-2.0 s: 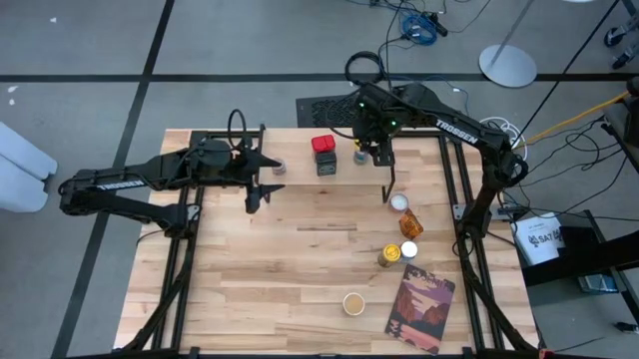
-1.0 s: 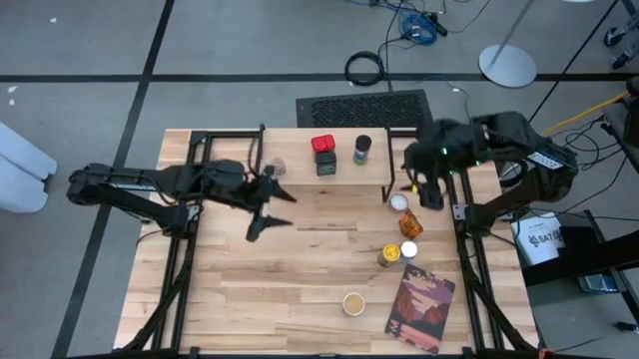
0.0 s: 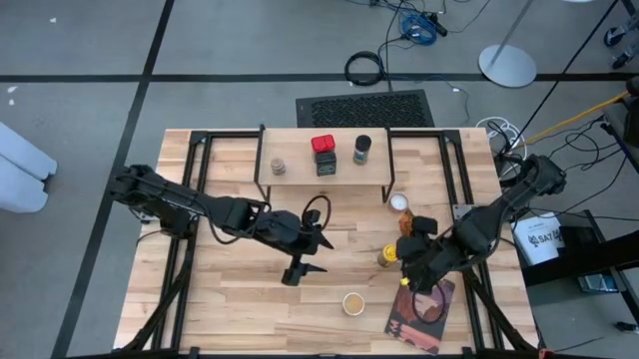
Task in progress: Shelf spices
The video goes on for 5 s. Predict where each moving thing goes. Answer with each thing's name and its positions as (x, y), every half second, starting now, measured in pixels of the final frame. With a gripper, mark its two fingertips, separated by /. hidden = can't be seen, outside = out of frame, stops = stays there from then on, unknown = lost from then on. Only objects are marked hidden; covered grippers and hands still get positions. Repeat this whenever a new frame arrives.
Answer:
robot's left gripper: (333, 249)/(326, 271) (339, 273)/(331, 296) (349, 280)/(341, 308) (350, 277)/(344, 305) (353, 259)/(349, 286) (350, 255)/(347, 282) (350, 255)/(346, 282) (343, 243)/(342, 271) (339, 229)/(341, 255) (339, 228)/(340, 255) (339, 233)/(341, 264)
robot's right gripper: (402, 268)/(404, 250) (397, 268)/(399, 250) (396, 266)/(398, 248) (392, 262)/(394, 240) (389, 261)/(392, 240) (387, 261)/(389, 240) (387, 262)/(388, 244) (387, 260)/(388, 245) (388, 263)/(388, 248) (375, 262)/(375, 246) (367, 256)/(365, 239)

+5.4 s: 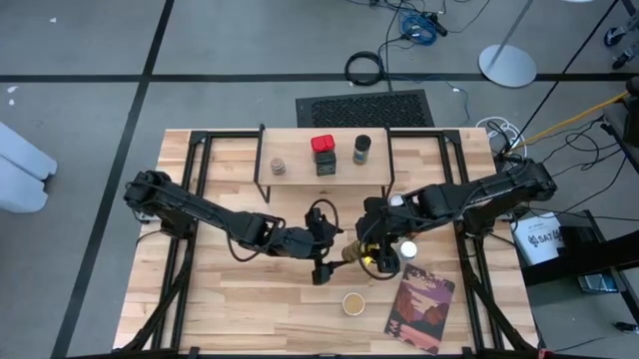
yellow-lidded spice jar: (354, 250) (351, 249) (350, 248) (349, 247) (349, 246) (349, 245) (349, 243) (343, 241) (335, 226) (300, 156) (286, 114)
robot's left gripper: (344, 231)/(349, 261) (349, 232)/(354, 261) (352, 232)/(357, 261) (355, 234)/(359, 258) (356, 238)/(359, 257) (356, 239)/(358, 256) (355, 239)/(356, 257) (351, 236)/(352, 256) (345, 218)/(347, 238) (309, 145)/(316, 165) (288, 102)/(298, 118)
robot's right gripper: (363, 255)/(360, 238) (358, 255)/(355, 238) (357, 255)/(354, 238) (356, 255)/(352, 238) (355, 255)/(351, 237) (354, 254)/(350, 236) (356, 251)/(352, 229) (371, 222)/(370, 196) (389, 217)/(390, 191) (380, 244)/(380, 219) (371, 254)/(370, 230)

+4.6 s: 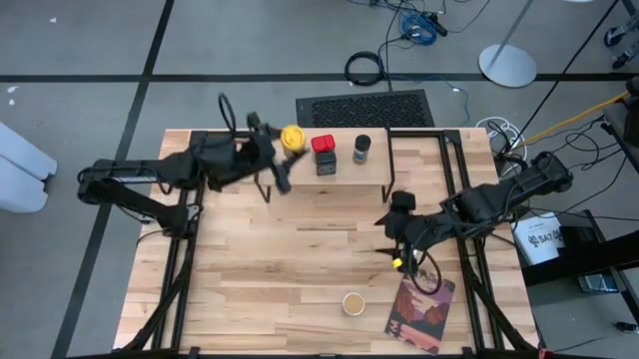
yellow-lidded spice jar: (293, 142) (285, 108) (282, 112) (285, 130) (288, 135) stops
robot's left gripper: (302, 131)/(311, 150) (288, 100)/(298, 116) (288, 109)/(294, 123) (292, 127)/(296, 141) (294, 132)/(298, 145) (295, 129)/(299, 142) stops
robot's right gripper: (376, 249)/(376, 225) (371, 254)/(370, 230) (370, 255)/(369, 230) (367, 252)/(366, 227) (366, 248)/(364, 224) (340, 160)/(342, 135) (307, 132)/(305, 110) (298, 131)/(297, 109) (297, 134)/(295, 112) (292, 134)/(290, 112) (292, 137)/(291, 116)

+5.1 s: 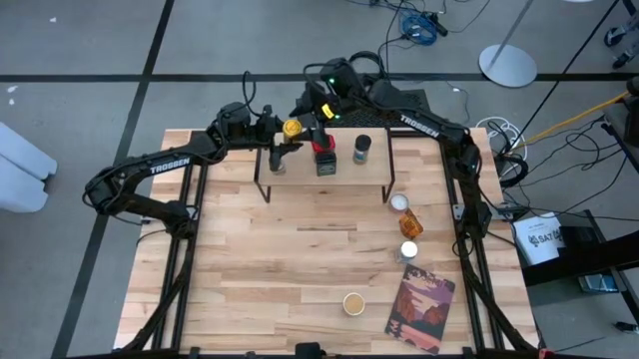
robot's left gripper: (299, 130)/(302, 145) (299, 130)/(302, 145) (299, 130)/(302, 145) (299, 130)/(302, 146) (294, 126)/(298, 149) (273, 121)/(280, 145) (261, 115)/(269, 140) stops
robot's right gripper: (292, 138)/(290, 117) (289, 139)/(288, 122) (289, 137)/(288, 123) (291, 137)/(289, 122) (291, 136)/(290, 122) (292, 136)/(290, 122) (290, 141)/(288, 127) (288, 136)/(287, 123) (286, 141)/(284, 128) stops

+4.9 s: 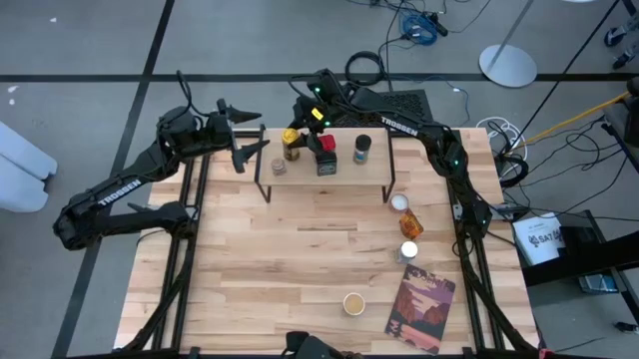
robot's left gripper: (261, 115)/(269, 141) (261, 115)/(269, 141) (261, 116)/(269, 141) (262, 118)/(269, 143) (262, 117)/(269, 143) (270, 132)/(271, 159) (296, 158)/(290, 188) (306, 177)/(302, 208) (314, 192)/(309, 222) (312, 186)/(310, 216) (311, 182)/(310, 212)
robot's right gripper: (288, 145)/(286, 132) (287, 146)/(285, 134) (287, 149)/(284, 135) (287, 147)/(285, 131) (307, 143)/(302, 124) (384, 155)/(379, 131) (422, 200)/(420, 177) (423, 217)/(433, 199) (415, 224)/(428, 208) (414, 228)/(424, 216) (416, 226)/(418, 224)

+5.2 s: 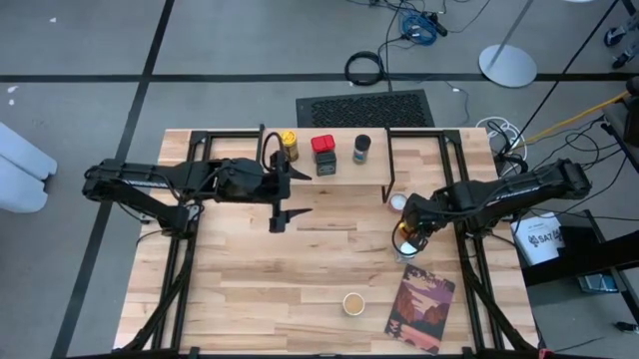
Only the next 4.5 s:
orange spice bag: (409, 225) (399, 220) (390, 216) (378, 218) (372, 217) (372, 217) (371, 216) (363, 211) (345, 194) (326, 176)
robot's left gripper: (312, 179)/(312, 209) (329, 191)/(328, 220) (360, 194)/(356, 220) (367, 187)/(366, 214) (365, 193)/(365, 220) (363, 197)/(364, 214) (364, 205)/(364, 206) (358, 203)/(358, 204) (339, 193)/(339, 194) (312, 161)/(312, 161)
robot's right gripper: (416, 228)/(416, 228) (409, 222)/(409, 222) (403, 214)/(403, 214) (388, 216)/(388, 216) (378, 213)/(378, 213) (373, 211)/(373, 211) (373, 211)/(373, 211) (372, 206)/(374, 198) (385, 184)/(390, 164) (383, 195)/(388, 174)

